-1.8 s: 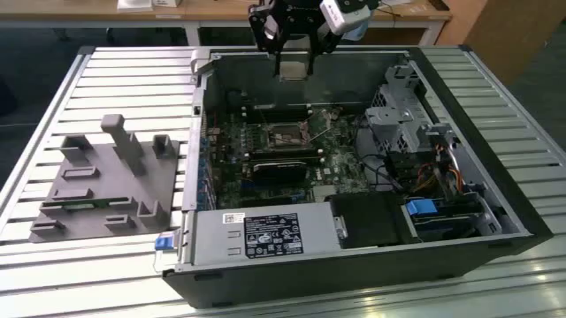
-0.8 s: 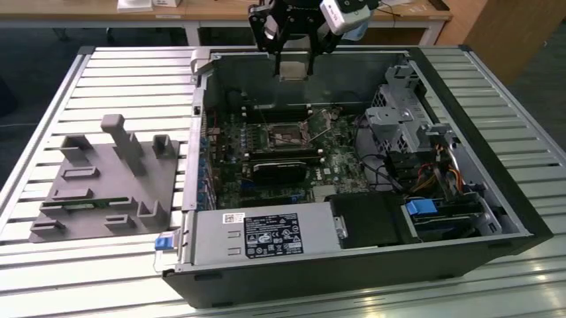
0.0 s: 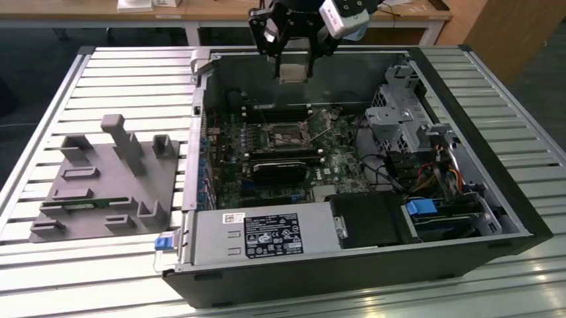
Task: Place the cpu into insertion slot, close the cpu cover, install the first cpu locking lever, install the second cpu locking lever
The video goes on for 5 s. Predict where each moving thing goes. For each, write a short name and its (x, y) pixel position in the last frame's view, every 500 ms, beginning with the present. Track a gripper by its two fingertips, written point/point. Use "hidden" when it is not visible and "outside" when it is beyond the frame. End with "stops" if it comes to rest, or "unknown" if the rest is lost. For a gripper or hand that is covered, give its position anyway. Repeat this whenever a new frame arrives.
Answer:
square silver CPU: (293, 73) (293, 78) (293, 82) (293, 85) (293, 89) (293, 94) (293, 97) (293, 100) (293, 102) stops
gripper: (305, 81)/(278, 81) (304, 85)/(278, 86) (304, 89)/(279, 89) (304, 92)/(279, 93) (304, 96)/(279, 97) (303, 100)/(279, 100) (303, 103)/(279, 103) (304, 106)/(280, 105) (304, 108)/(280, 106) (305, 111)/(281, 107) (305, 113)/(282, 108)

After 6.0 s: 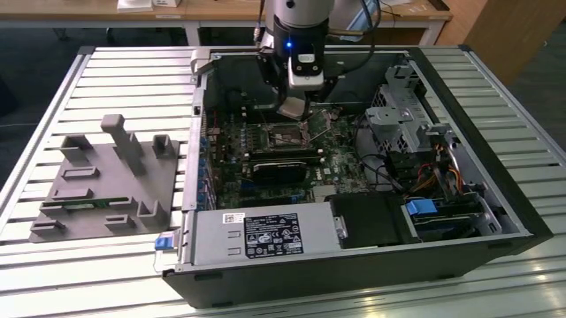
square silver CPU: (293, 108) (293, 110) (293, 111) (293, 113) (293, 114) (293, 116) (293, 117) (293, 119) (293, 121) stops
gripper: (305, 118)/(284, 110) (305, 120)/(285, 111) (305, 122)/(286, 112) (305, 125)/(287, 113) (304, 127)/(288, 114) (304, 129)/(289, 115) (303, 131)/(290, 117) (303, 133)/(292, 118) (302, 136)/(293, 120) (301, 138)/(294, 122) (300, 140)/(295, 123)

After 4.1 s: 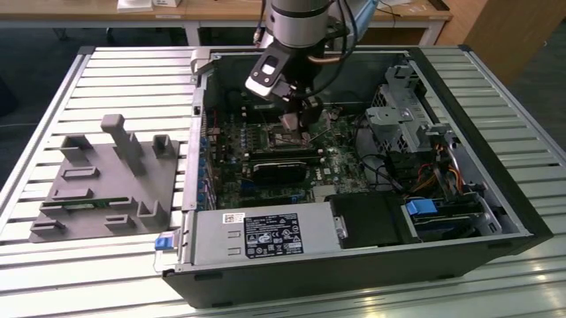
square silver CPU: (293, 121) (293, 123) (293, 124) (292, 125) (292, 126) (291, 127) (289, 128) (288, 129) stops
gripper: (302, 136)/(293, 120) (301, 138)/(294, 122) (300, 140)/(295, 124) (298, 142)/(295, 125) (297, 141)/(294, 125) (296, 143)/(293, 126) (294, 143)/(291, 127) (293, 144)/(290, 128) stops

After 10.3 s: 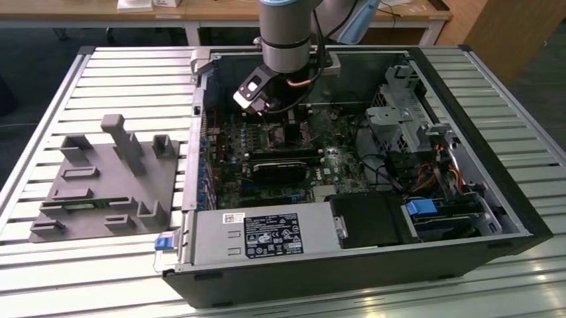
gripper: (290, 150)/(287, 132) (290, 147)/(287, 130) (290, 144)/(288, 127) (291, 142)/(288, 124) (291, 138)/(288, 120) (291, 135)/(288, 118) (291, 135)/(288, 118) (291, 134)/(289, 119) (291, 131)/(289, 124) stops

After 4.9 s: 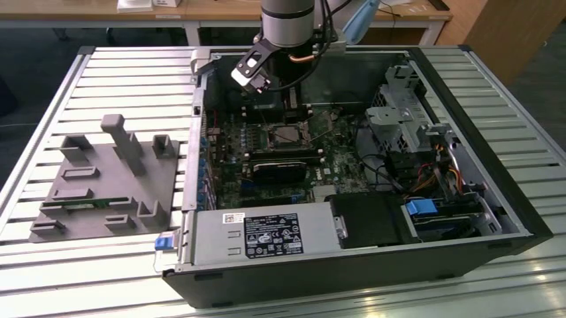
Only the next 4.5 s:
gripper: (290, 127)/(290, 127) (290, 127)/(290, 126) (290, 124)/(290, 124) (290, 123)/(290, 123) (290, 122)/(290, 122) (291, 121)/(291, 121) (295, 121)/(295, 121) (302, 121)/(302, 121) (311, 120)/(311, 120) (320, 120)/(320, 120)

